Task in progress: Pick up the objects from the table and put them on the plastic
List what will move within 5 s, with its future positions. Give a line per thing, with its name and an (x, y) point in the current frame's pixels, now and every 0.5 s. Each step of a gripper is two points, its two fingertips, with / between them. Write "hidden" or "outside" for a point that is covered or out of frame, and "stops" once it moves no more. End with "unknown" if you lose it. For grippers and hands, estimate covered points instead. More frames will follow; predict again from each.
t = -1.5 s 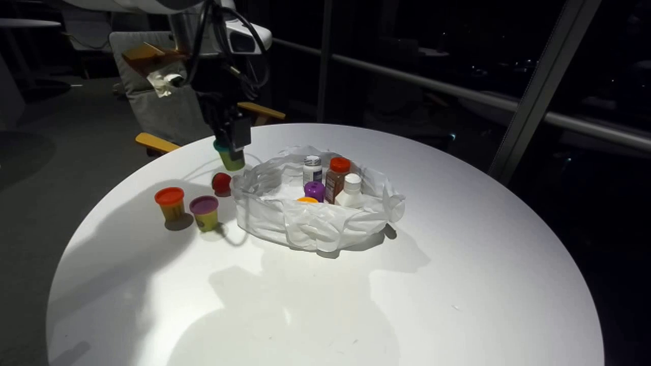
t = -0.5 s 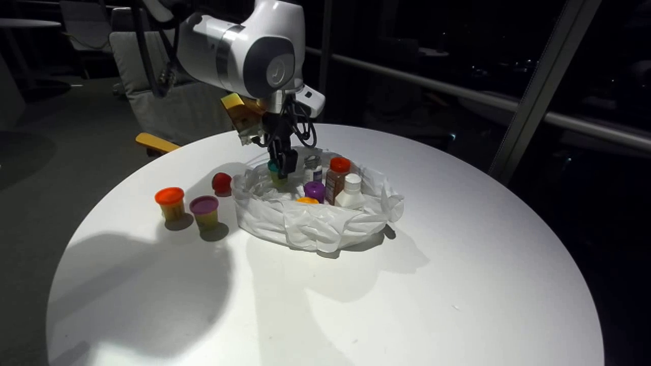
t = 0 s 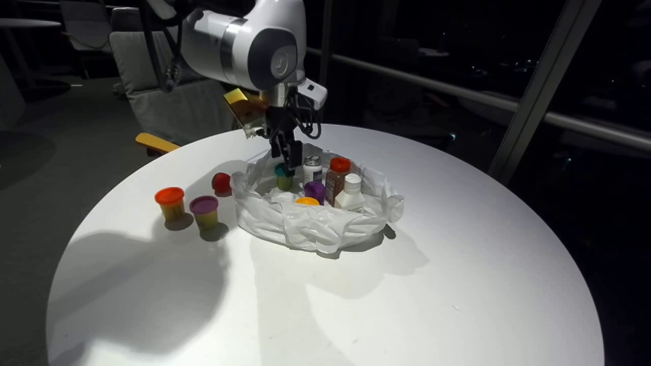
yellow tub with purple lid: (204, 212) (204, 212) (204, 212) (204, 212) (204, 212) (204, 211) (198, 203) (213, 167) (251, 163) (287, 168) (294, 179)
gripper: (290, 175)/(277, 158) (260, 141)/(245, 127) (222, 168)/(210, 154) (215, 206)/(206, 185) (203, 219)/(194, 194) (205, 219)/(198, 201) (198, 211)/(193, 196) (210, 167)/(204, 153) (259, 161)/(251, 148) (290, 173)/(282, 161) (297, 183)/(289, 170)

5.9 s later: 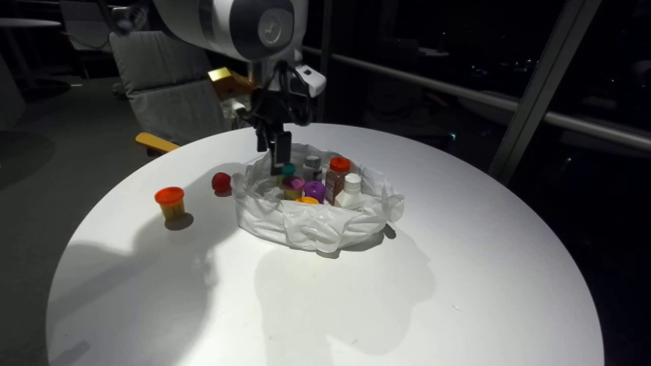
yellow tub with red-orange lid: (171, 203) (171, 203) (171, 203) (171, 203) (171, 204) (189, 187) (236, 168) (278, 175) (291, 181) (290, 186) (285, 197)
gripper: (277, 175)/(263, 153) (191, 155)/(178, 138) (184, 190)/(171, 170) (175, 212)/(162, 190) (171, 209)/(161, 194) (182, 204)/(174, 191) (241, 162)/(233, 150) (283, 182)/(275, 169) (296, 181)/(288, 167) (281, 184)/(274, 169) (273, 205)/(266, 189)

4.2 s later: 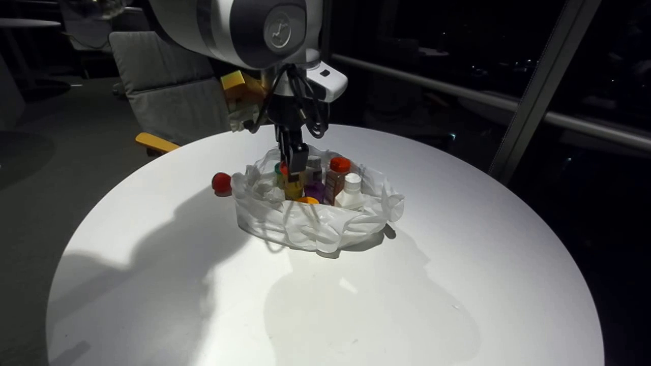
yellow tub with red-orange lid: (293, 180) (288, 191) (284, 201) stops
gripper: (294, 181)/(287, 166) (273, 188)/(266, 172) (277, 215)/(271, 200) (273, 184)/(261, 162) (229, 130)/(216, 114) (210, 173)/(201, 155) (205, 182)/(197, 164) (218, 190)/(208, 171) (226, 188)/(215, 170) (225, 189)/(219, 176) (223, 187)/(219, 177)

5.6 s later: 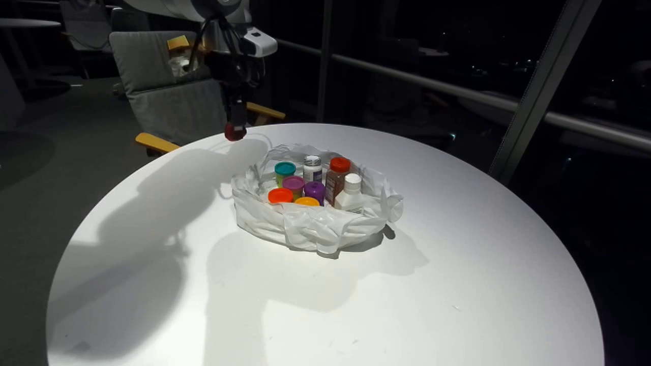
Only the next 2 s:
red toy fruit: (235, 131) (257, 161) (268, 180) (271, 187) (271, 187)
gripper: (239, 138)/(234, 129) (260, 167)/(256, 157) (265, 176)/(258, 162) (246, 144)/(234, 127) (200, 111)/(179, 94)

